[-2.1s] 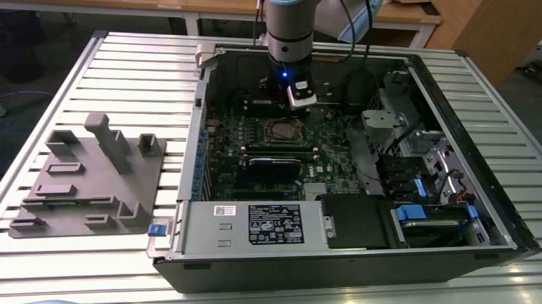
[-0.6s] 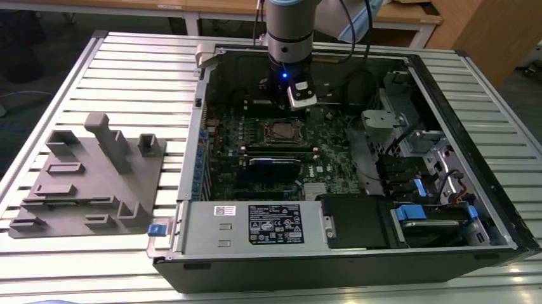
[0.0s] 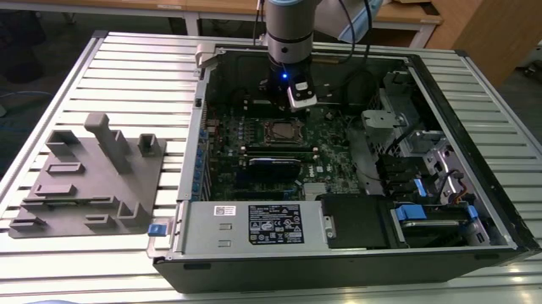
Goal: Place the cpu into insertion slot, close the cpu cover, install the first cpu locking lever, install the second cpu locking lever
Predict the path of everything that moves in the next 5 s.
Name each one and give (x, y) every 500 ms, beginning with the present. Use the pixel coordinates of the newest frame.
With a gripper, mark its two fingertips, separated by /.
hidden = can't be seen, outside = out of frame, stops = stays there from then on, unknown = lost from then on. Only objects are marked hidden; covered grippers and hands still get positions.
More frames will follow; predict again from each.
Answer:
gripper: (290, 122)/(290, 122) (290, 122)/(289, 122) (290, 121)/(290, 121) (290, 119)/(290, 119) (290, 117)/(290, 117) (290, 116)/(290, 116) (290, 116)/(290, 116) (290, 115)/(290, 115) (291, 111)/(290, 111) stops

